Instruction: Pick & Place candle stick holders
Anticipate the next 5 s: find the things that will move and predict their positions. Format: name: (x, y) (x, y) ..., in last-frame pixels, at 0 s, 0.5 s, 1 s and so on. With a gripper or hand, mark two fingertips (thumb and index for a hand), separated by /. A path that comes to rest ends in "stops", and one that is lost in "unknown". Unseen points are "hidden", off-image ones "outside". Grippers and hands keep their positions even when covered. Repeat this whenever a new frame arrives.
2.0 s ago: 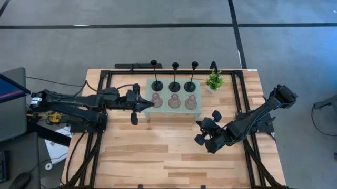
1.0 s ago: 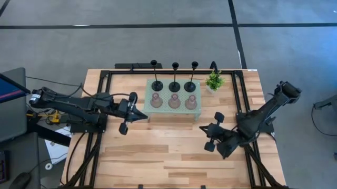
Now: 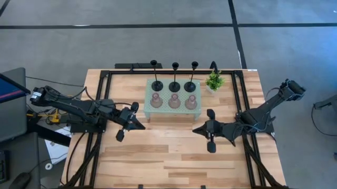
robot's left gripper: (145, 128)/(145, 129) (145, 128)/(145, 129) (140, 136)/(140, 136) (134, 137)/(134, 137) stops
robot's right gripper: (193, 131)/(193, 131) (194, 131)/(194, 131) (195, 134)/(195, 134) (199, 134)/(199, 134) (213, 132)/(213, 132) (219, 126)/(219, 126) (221, 124)/(221, 124) (227, 120)/(227, 120) (235, 130)/(235, 130) (233, 133)/(233, 133) (228, 134)/(228, 134)

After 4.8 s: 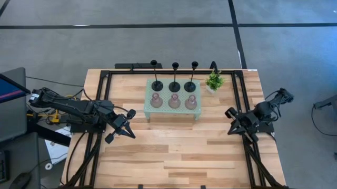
robot's left gripper: (135, 138)/(135, 138) (135, 138)/(135, 138) (135, 138)/(135, 138) (135, 138)/(135, 138) (135, 138)/(135, 138) (135, 138)/(135, 138) (135, 137)/(135, 137) (137, 121)/(137, 121) (124, 121)/(124, 122) (118, 121)/(118, 122) (118, 122)/(118, 122)
robot's right gripper: (228, 134)/(228, 134) (224, 136)/(224, 136) (220, 133)/(220, 133) (214, 123)/(214, 123) (213, 120)/(213, 120) stops

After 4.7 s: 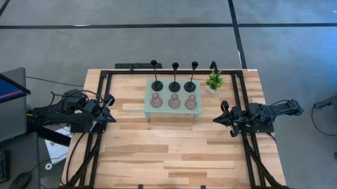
human hand: outside outside outside outside outside outside outside outside (5, 187)/(11, 183) (7, 187)/(15, 180) (8, 187)/(18, 178)
robot's left gripper: (118, 122)/(118, 122) (118, 121)/(118, 122) (129, 120)/(129, 120) (133, 123)/(133, 123) stops

